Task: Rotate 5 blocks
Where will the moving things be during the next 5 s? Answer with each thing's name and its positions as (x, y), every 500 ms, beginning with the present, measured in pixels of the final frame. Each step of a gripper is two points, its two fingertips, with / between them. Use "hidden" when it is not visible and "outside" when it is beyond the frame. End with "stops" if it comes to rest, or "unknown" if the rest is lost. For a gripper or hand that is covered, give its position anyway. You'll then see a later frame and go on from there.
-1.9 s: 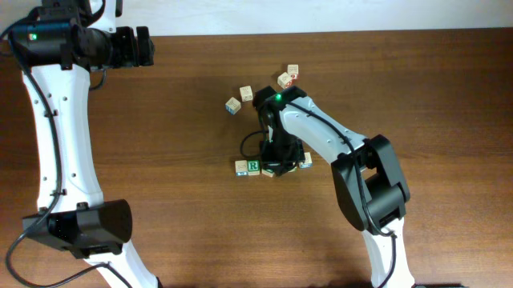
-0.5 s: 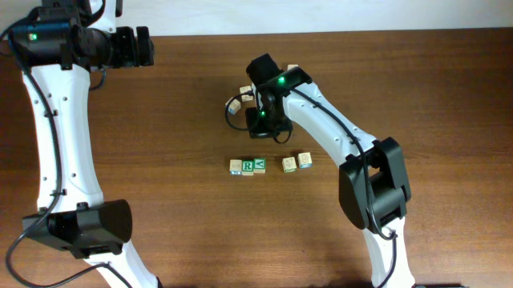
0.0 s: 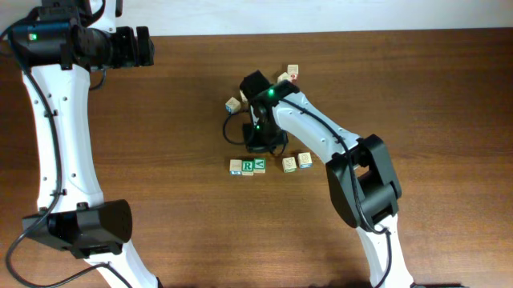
green-sided wooden block: (289, 165) (289, 165) (289, 165) (289, 165) (289, 165) (289, 165) (289, 165) (289, 165) (289, 165) (282, 166) (275, 168)
robot's right gripper: (257, 151)/(257, 151) (259, 155)/(259, 155) (253, 161)/(253, 161) (270, 154)/(270, 154) (265, 177)/(266, 177) (268, 166)/(268, 166) (299, 153)/(299, 153) (296, 159)/(296, 159) (298, 164)/(299, 164) (290, 167)/(291, 167) (280, 171)/(280, 171)

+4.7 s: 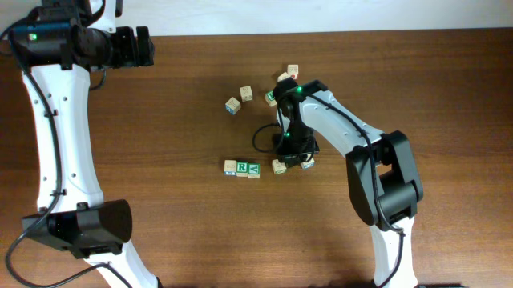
green-sided wooden block: (279, 166) (272, 169) (265, 171) (264, 171) (264, 171) (264, 171) (258, 170) stops
blue-sided wooden block: (306, 161) (306, 161) (306, 161) (304, 161) (300, 162) (278, 170) (270, 170) stops
robot's left gripper: (108, 48)/(152, 46) (108, 48)/(152, 46) (108, 48)/(152, 46) (108, 48)/(152, 46) (108, 48)/(152, 46) (108, 48)/(152, 46) (108, 48)/(152, 46) (108, 48)/(152, 46) (109, 48)/(152, 46) (131, 63)/(159, 59) (146, 80)/(172, 75)
robot's right gripper: (287, 166)/(287, 166) (274, 172)/(275, 172) (274, 173)/(274, 173) (312, 144)/(313, 144) (305, 159)/(305, 159) (286, 170)/(286, 170) (277, 169)/(277, 169) (272, 158)/(274, 158) (230, 139)/(236, 138) (218, 151)/(219, 151) (220, 161)/(220, 161)

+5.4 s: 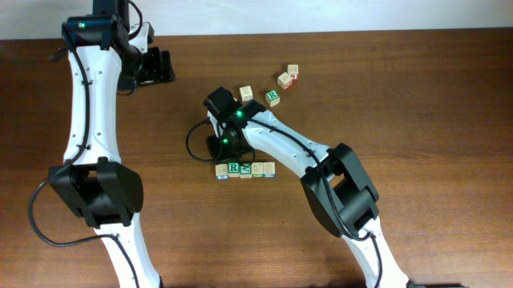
robot's left gripper: (146, 79)/(174, 74) (125, 66)/(161, 60) (118, 71)/(154, 64) (119, 73)/(153, 67) (113, 66)/(153, 61) (122, 70)/(163, 65) (123, 69)/(164, 64) (122, 69)/(164, 64) (113, 91)/(152, 85) (152, 141)/(179, 135) (201, 162)/(201, 162)
robot's right gripper: (219, 159)/(219, 159) (209, 171)/(210, 170) (215, 182)/(216, 181) (216, 181)/(217, 180) (244, 161)/(245, 160) (245, 184)/(246, 184) (244, 182)/(245, 182) (247, 182)/(247, 182) (302, 130)/(308, 129) (295, 144)/(301, 143) (301, 140)/(301, 140)

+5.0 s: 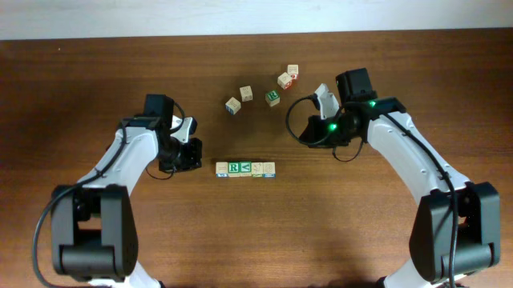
robot's left gripper: (201, 162)/(201, 162) (208, 161)/(208, 161) (212, 165)/(212, 165) stops
robot's right gripper: (301, 140)/(301, 140) (291, 148)/(291, 148) (289, 150)/(289, 150) (289, 150)/(290, 150) (291, 153)/(291, 153) (287, 163)/(287, 163) (284, 170)/(284, 170) (282, 169)/(282, 169) (278, 170)/(278, 170) (278, 170)/(278, 170) (273, 169)/(273, 169)

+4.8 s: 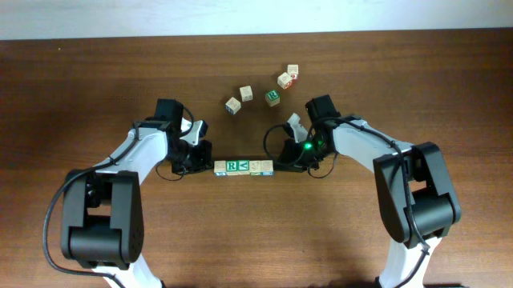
green R block: (232, 168) (230, 167) (227, 166) (223, 164) (219, 163) (218, 163) (216, 163) (216, 163) (216, 164) stops
green V block: (243, 167) (242, 166) (238, 164) (232, 162) (228, 161) (225, 161) (223, 161) stops
green-sided wooden block: (255, 168) (254, 165) (249, 163) (244, 161) (237, 158) (234, 158) (230, 158) (228, 158) (221, 158) stops
blue-sided wooden block: (267, 168) (266, 165) (261, 162) (256, 158) (248, 155) (243, 155) (238, 154) (235, 154) (224, 154) (220, 151) (218, 151)
robot's right gripper: (274, 168)/(274, 168) (273, 165)/(273, 165) (269, 161)/(269, 162) (261, 158)/(261, 158) (252, 154)/(252, 154) (251, 154)/(251, 154) (243, 154)/(243, 154) (240, 153)/(240, 153) (228, 156)/(228, 156) (225, 152)/(225, 151) (222, 149)/(223, 149)

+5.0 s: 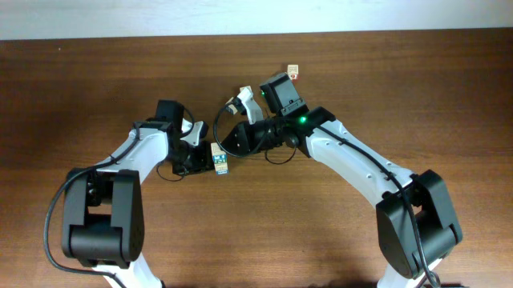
robot's left gripper: (215, 165)/(215, 165) (205, 166)/(205, 166) (199, 163)/(199, 163) (199, 163)/(199, 163) (199, 163)/(199, 163) (195, 166)/(195, 166) (153, 125)/(159, 125) (123, 128)/(169, 127) stops
robot's right gripper: (222, 149)/(223, 149) (222, 149)/(222, 149) (219, 149)/(219, 149) (220, 149)/(220, 149) (218, 147)/(219, 147) (221, 143)/(221, 143) (303, 116)/(303, 115) (360, 149)/(413, 137) (384, 167)/(442, 155) (389, 147)/(443, 145) (369, 168)/(413, 167)

